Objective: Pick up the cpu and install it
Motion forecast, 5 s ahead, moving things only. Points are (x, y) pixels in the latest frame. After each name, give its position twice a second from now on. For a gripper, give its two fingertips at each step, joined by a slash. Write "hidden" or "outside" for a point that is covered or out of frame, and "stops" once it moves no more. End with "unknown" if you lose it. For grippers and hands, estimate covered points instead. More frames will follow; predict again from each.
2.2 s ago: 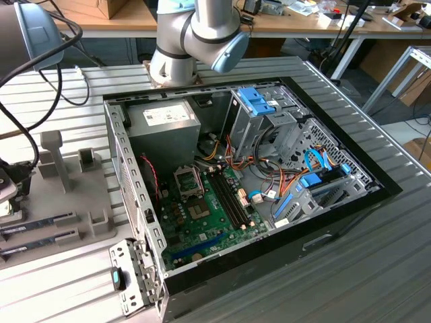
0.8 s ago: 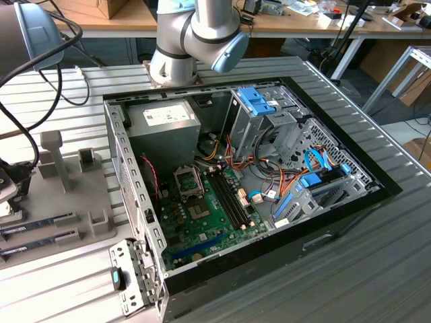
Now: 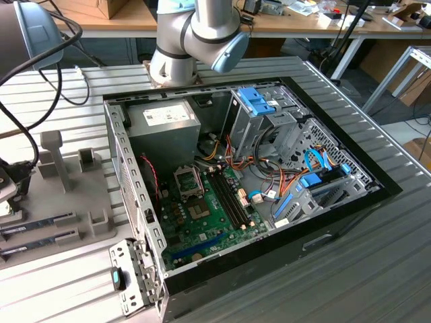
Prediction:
silver and green CPU chip: (2, 209) (2, 207) (1, 206) (1, 204) (1, 203) (0, 202) (0, 202) (0, 201) stops
gripper: (15, 207)/outside (14, 206)/outside (13, 205)/outside (13, 204)/outside (12, 204)/outside (11, 202)/outside (11, 201)/outside (10, 200)/outside (9, 199)/outside stops

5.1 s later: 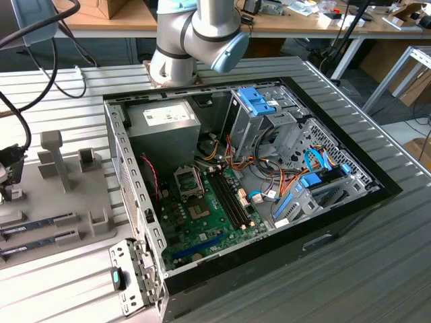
gripper: (7, 197)/outside (6, 196)/outside (6, 194)/outside (4, 193)/outside (4, 192)/outside (3, 190)/outside (1, 188)/outside (0, 187)/outside outside stops

